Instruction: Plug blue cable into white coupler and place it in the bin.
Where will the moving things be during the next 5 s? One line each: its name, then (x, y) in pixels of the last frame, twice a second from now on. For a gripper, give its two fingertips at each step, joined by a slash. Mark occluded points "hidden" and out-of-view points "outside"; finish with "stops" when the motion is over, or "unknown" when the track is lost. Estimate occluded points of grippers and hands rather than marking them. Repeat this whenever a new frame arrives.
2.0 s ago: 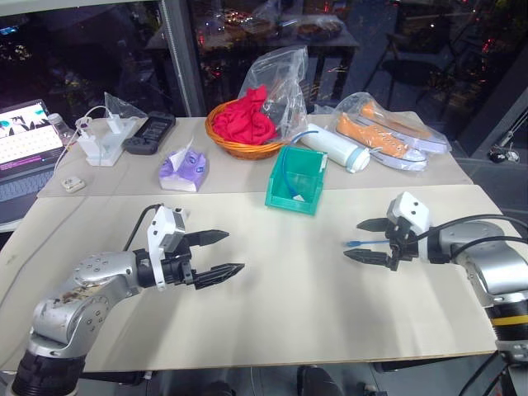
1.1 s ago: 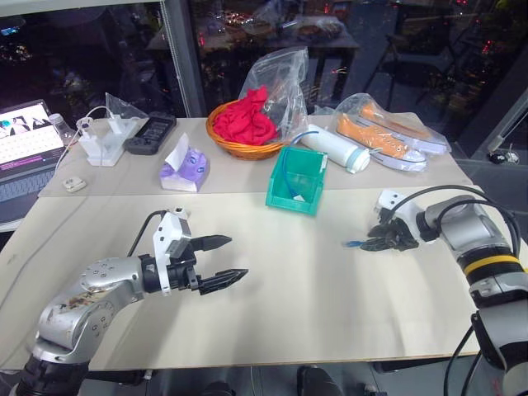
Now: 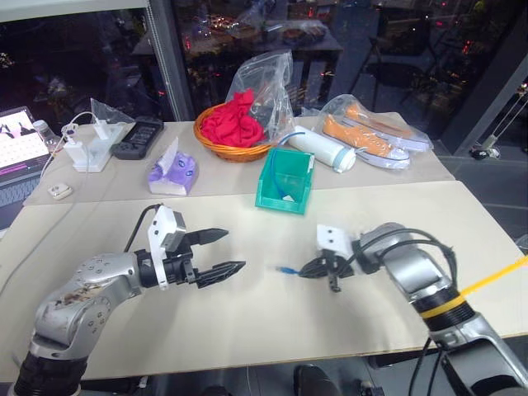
blue ethernet cable: (332, 271) (318, 275) (325, 276) (328, 275) (323, 242) (333, 230) (340, 223) (340, 212) (340, 210) (336, 210) (335, 211)
left gripper: (229, 232)/(246, 263) (233, 252)/(245, 285) (264, 256)/(270, 285) (276, 272)/(278, 280) (273, 255)/(275, 261) (284, 249)/(287, 255) (291, 244)/(294, 250) (294, 237)/(296, 242) (295, 235)/(297, 241) (290, 235)/(292, 241) (288, 236)/(291, 242)
right gripper: (300, 271)/(298, 275) (282, 272)/(280, 284) (306, 242)/(299, 257) (312, 242)/(301, 256) (300, 283)/(290, 293) (299, 245)/(296, 248) (296, 245)/(293, 250) (290, 244)/(287, 249) (292, 232)/(293, 238) stops

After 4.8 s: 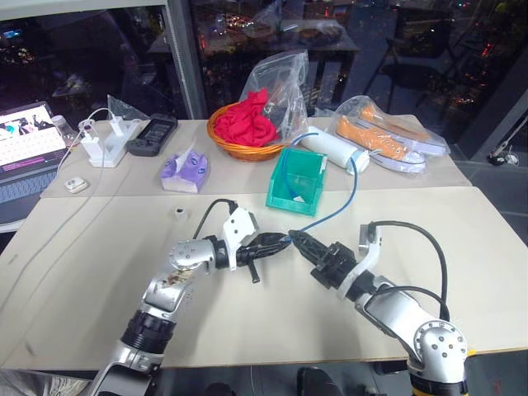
blue ethernet cable: (334, 210) (337, 212) (342, 219) (344, 219) (350, 214) (356, 209) (351, 209) (350, 209) (361, 200) (393, 181) (354, 196)
white coupler: (180, 214) (180, 214) (180, 214) (180, 214) (180, 214) (180, 214) (180, 214) (181, 215) (223, 227) (276, 260) (288, 262)
left gripper: (289, 236)/(291, 242) (287, 237)/(290, 243) (291, 243)/(294, 249) (291, 242)/(294, 249) (268, 222)/(276, 233) (208, 219)/(226, 225) (177, 219)/(201, 222) (178, 216)/(194, 218) (220, 226)/(232, 231) (273, 257)/(281, 266) (285, 259)/(293, 268)
right gripper: (289, 231)/(290, 237) (295, 233)/(295, 238) (290, 233)/(293, 241) (290, 236)/(293, 244) (295, 232)/(298, 239) (300, 227)/(302, 235) (295, 226)/(297, 233) (294, 225)/(297, 232) (303, 218)/(304, 225) (319, 205)/(320, 213) (302, 233)/(304, 240)

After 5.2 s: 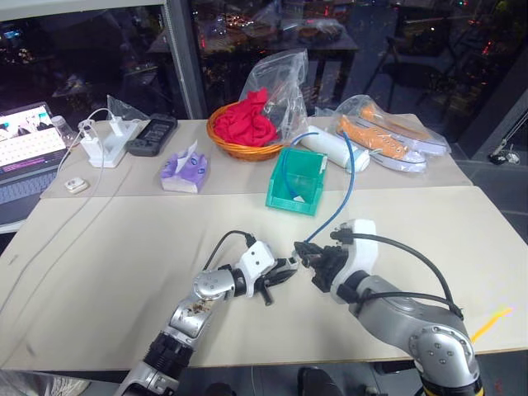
blue ethernet cable: (339, 202) (335, 208) (334, 209) (338, 206) (334, 210) (323, 210) (313, 210) (303, 214) (289, 218) (293, 218) (345, 116)
white coupler: (292, 263) (293, 264) (292, 265) (293, 265) (292, 265) (290, 266) (288, 267) (280, 271) (272, 273) (276, 271) (291, 193)
left gripper: (290, 260)/(297, 269) (290, 261)/(298, 270) (290, 262)/(298, 271) (290, 262)/(298, 271) (289, 262)/(297, 272) (287, 262)/(295, 272) (286, 263)/(293, 273) (278, 267)/(286, 277) (270, 270)/(278, 280) (274, 261)/(289, 282) (265, 248)/(282, 270)
right gripper: (295, 243)/(298, 251) (292, 249)/(295, 257) (292, 249)/(295, 256) (294, 246)/(298, 253) (293, 250)/(296, 257) (290, 251)/(294, 259) (287, 253)/(291, 261) (280, 258)/(283, 265) (271, 262)/(276, 268) (276, 262)/(280, 269) (296, 179)/(298, 187)

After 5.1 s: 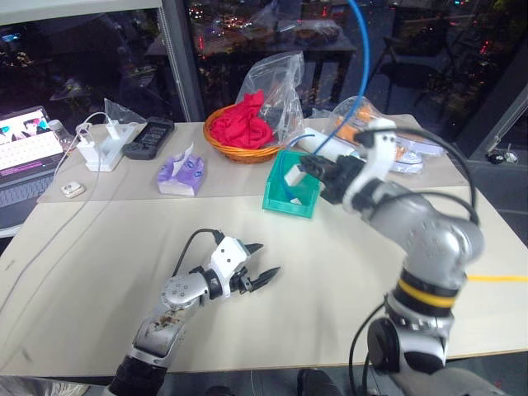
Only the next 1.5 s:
blue ethernet cable: (356, 92) (333, 113) (317, 137) (304, 155)
white coupler: (295, 175) (285, 179) (279, 187) (275, 194)
left gripper: (263, 245)/(280, 267) (239, 231)/(261, 248) (210, 216)/(236, 227) (164, 204)/(195, 206)
right gripper: (300, 159)/(302, 167) (303, 173)/(301, 179) (312, 197)/(307, 200) (322, 214)/(313, 214)

